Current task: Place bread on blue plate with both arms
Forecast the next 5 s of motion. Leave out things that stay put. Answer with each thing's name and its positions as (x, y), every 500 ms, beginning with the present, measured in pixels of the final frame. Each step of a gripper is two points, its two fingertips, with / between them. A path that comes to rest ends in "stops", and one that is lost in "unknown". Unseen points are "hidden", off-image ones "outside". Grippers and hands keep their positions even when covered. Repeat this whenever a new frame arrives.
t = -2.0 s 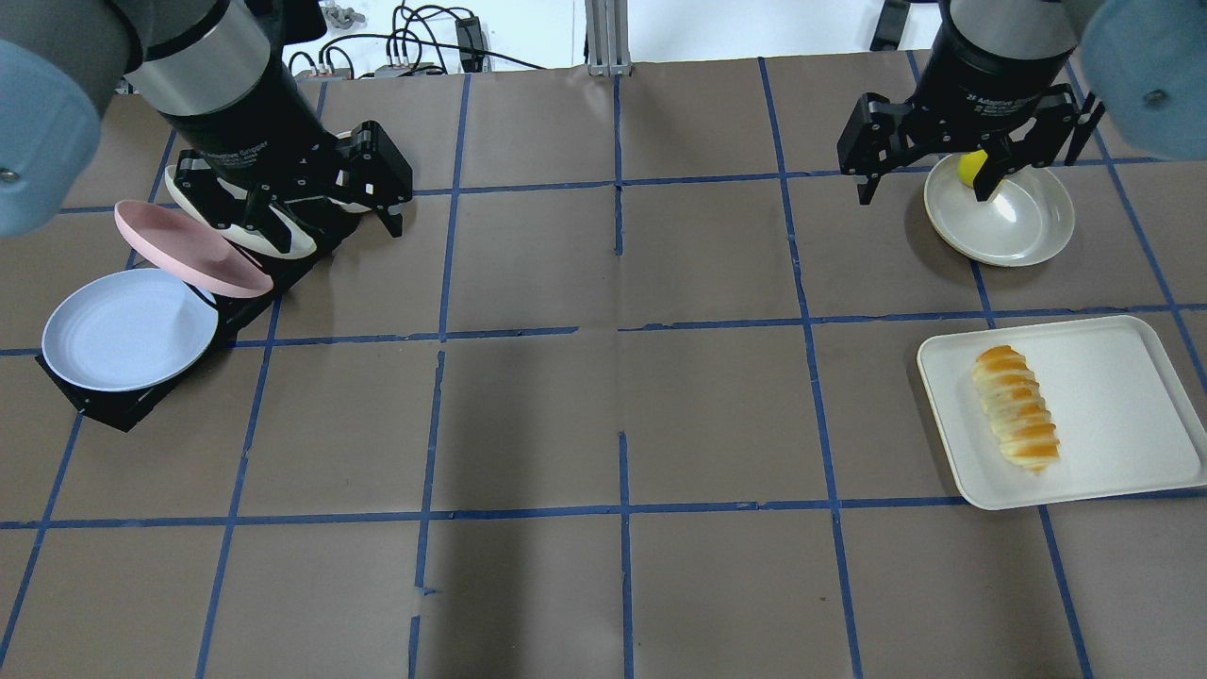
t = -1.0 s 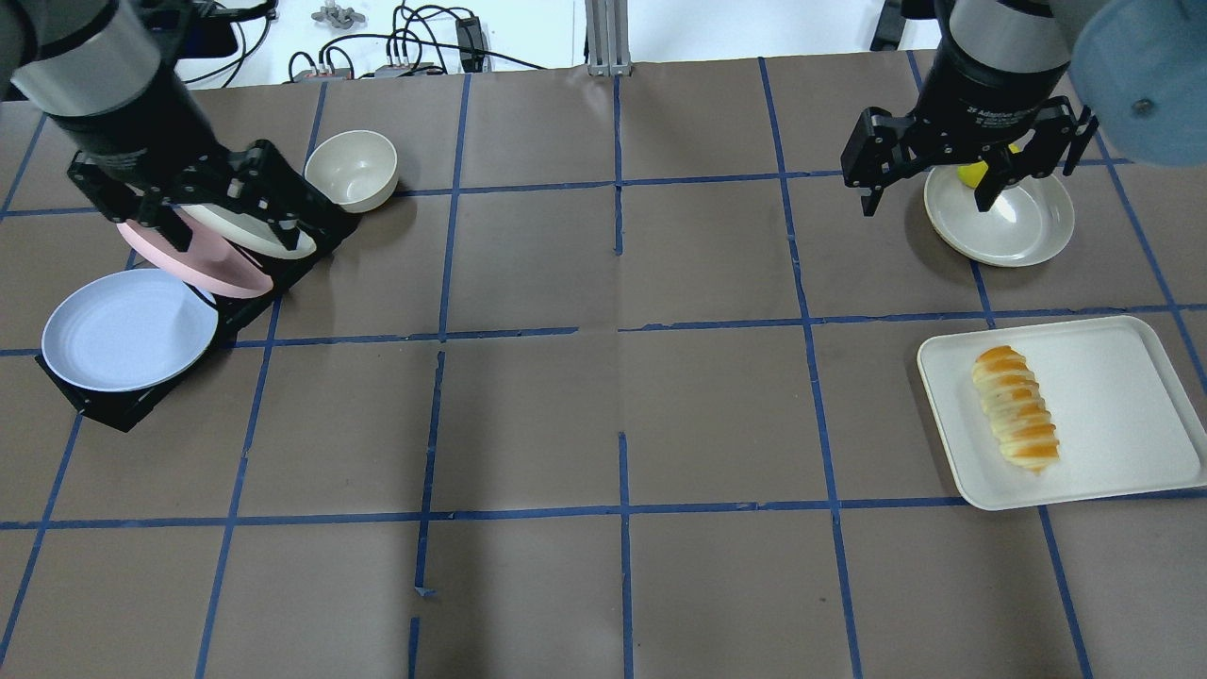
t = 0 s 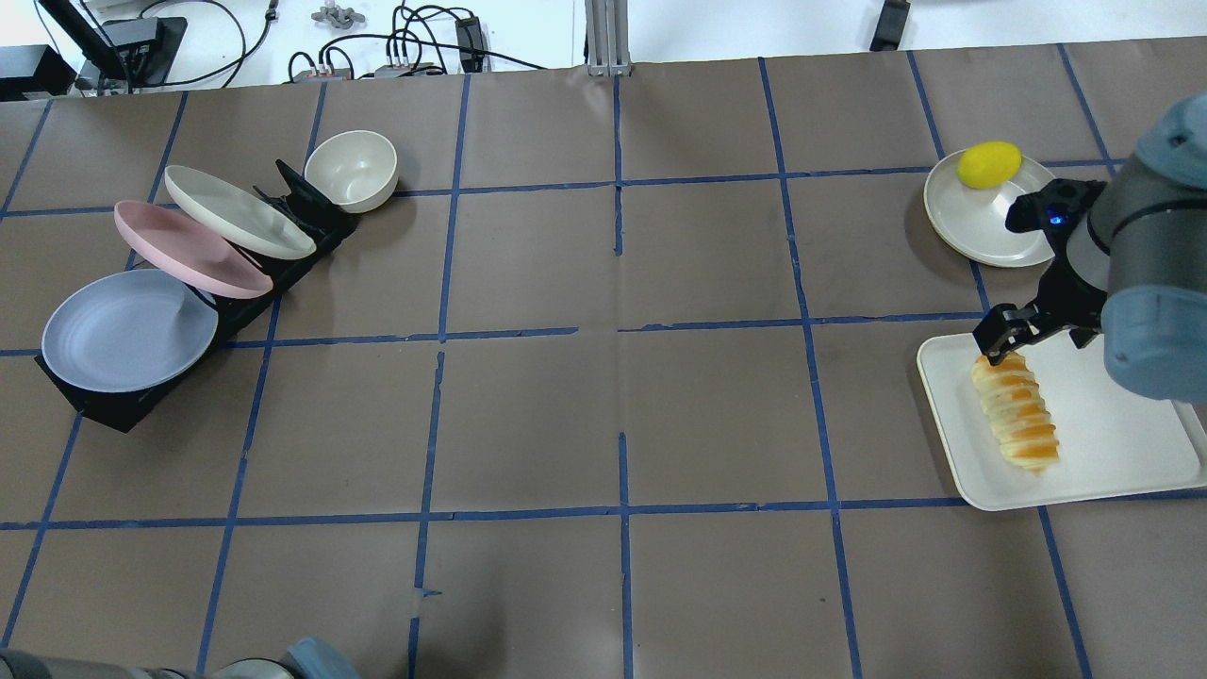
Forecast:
blue plate: (130, 328) (130, 328) (130, 328) (130, 328) (130, 327) (126, 326) (88, 322) (53, 313) (128, 327) (250, 337) (403, 331)
golden bread loaf: (1017, 405) (1017, 405) (1016, 405) (1014, 407) (1012, 410) (1011, 413) (1012, 412) (1033, 391) (1063, 371) (1071, 350) (1038, 320)
robot's left gripper: outside outside (32, 294)/(76, 278) (73, 307)/(109, 293) (86, 315)/(111, 306) (84, 308)/(89, 306) (31, 304)/(36, 302) outside outside (201, 317)/(208, 314) (389, 310)/(395, 308)
robot's right gripper: (990, 352)/(1070, 337) (993, 379)/(1064, 367) (991, 382)/(1055, 372) (975, 390)/(1035, 381) (969, 402)/(1029, 395) (979, 411)/(1034, 405) (995, 413)/(1017, 408) (1017, 392)/(1028, 390) (1060, 363)/(1073, 360) (1071, 360)/(1080, 358) (1062, 342)/(1071, 340)

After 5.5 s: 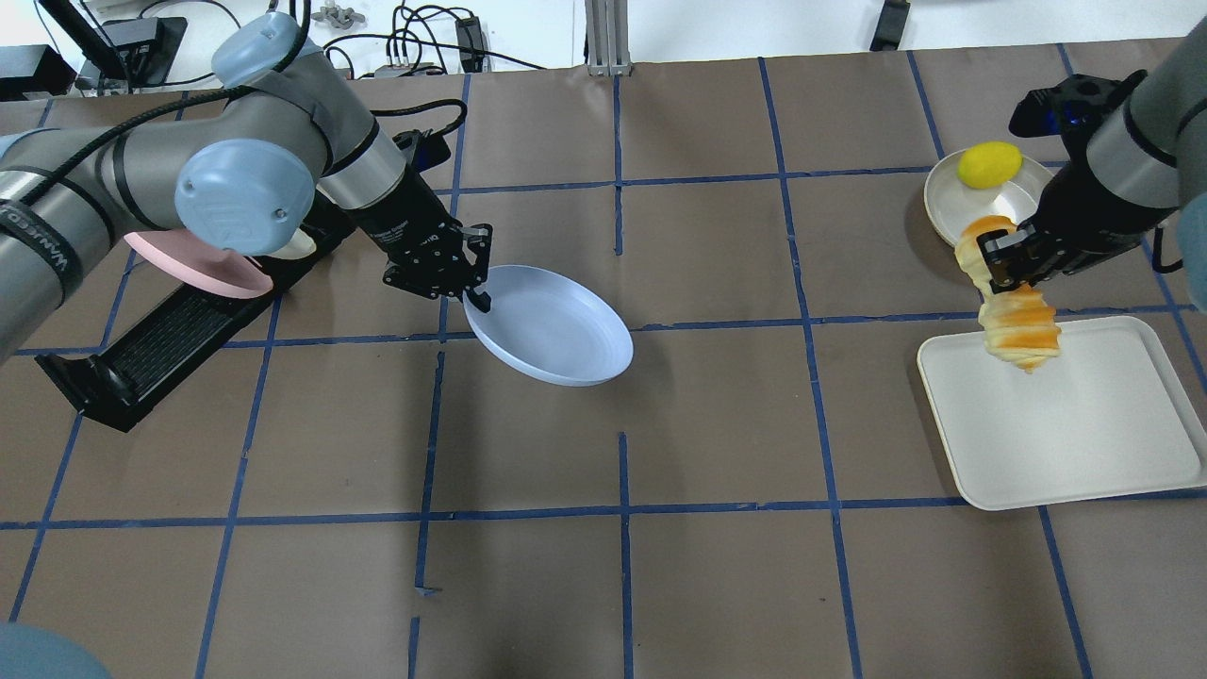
blue plate: (549, 324) (595, 329) (618, 325) (631, 327) (623, 334) stops
golden bread loaf: (1007, 292) (945, 263) (906, 244) (895, 243) (885, 243) (783, 258) (688, 279) (649, 315) (640, 336) stops
robot's left gripper: (479, 308)/(485, 306) (528, 317)/(534, 315) (553, 312)/(559, 309) (553, 301)/(574, 293) (496, 273)/(549, 256) (372, 269)/(446, 251) (277, 281)/(373, 265) (266, 259)/(365, 243) (266, 252)/(365, 240) stops
robot's right gripper: (1000, 292)/(1010, 291) (934, 260)/(944, 259) (896, 242)/(906, 240) (887, 241)/(897, 240) (878, 242)/(888, 241) (778, 255)/(787, 254) (675, 274)/(683, 274) (640, 310)/(648, 309) (626, 329)/(634, 328) (613, 328)/(640, 324) (591, 319)/(658, 309)

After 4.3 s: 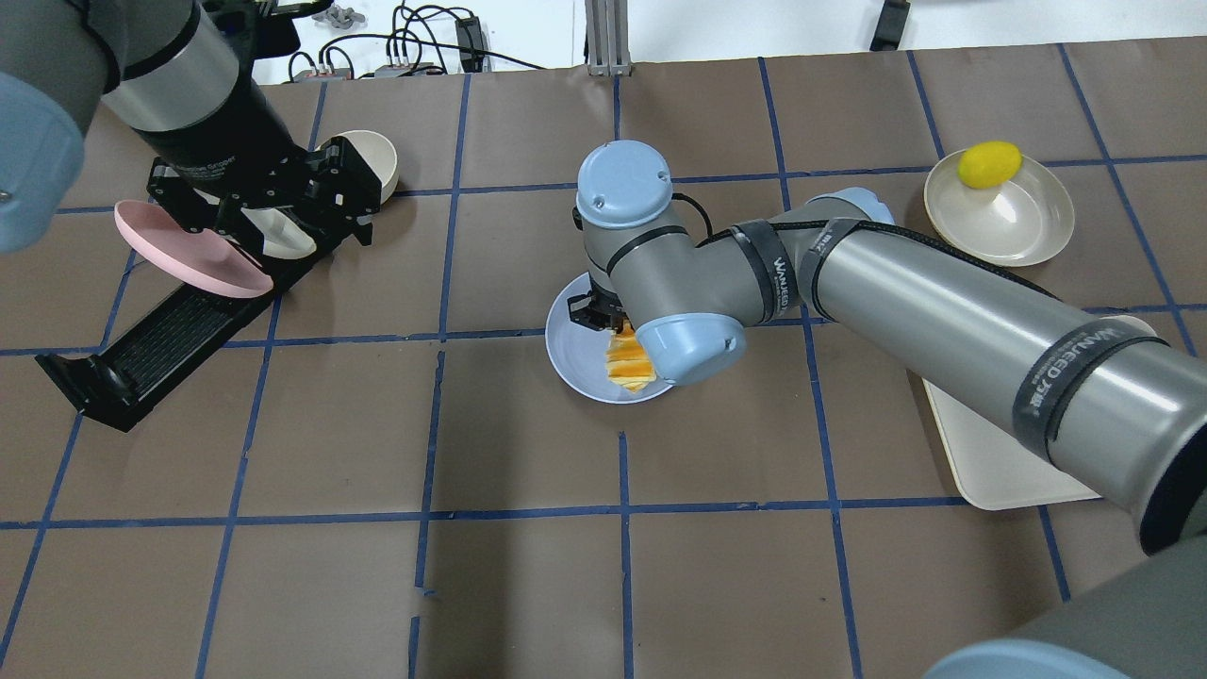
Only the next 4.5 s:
robot's left gripper: (266, 247)/(365, 237) (266, 242)/(365, 232) (264, 243)/(364, 234) (264, 245)/(363, 236) (266, 246)/(365, 236) (265, 245)/(364, 236) (265, 247)/(365, 237) (263, 228)/(360, 220) (271, 202)/(368, 198) (310, 230)/(408, 224)
robot's right gripper: (621, 329)/(633, 327) (597, 326)/(654, 317) (594, 269)/(664, 261) (653, 189)/(730, 180) (761, 162)/(848, 160) (850, 157)/(947, 150) (845, 199)/(953, 192) stops

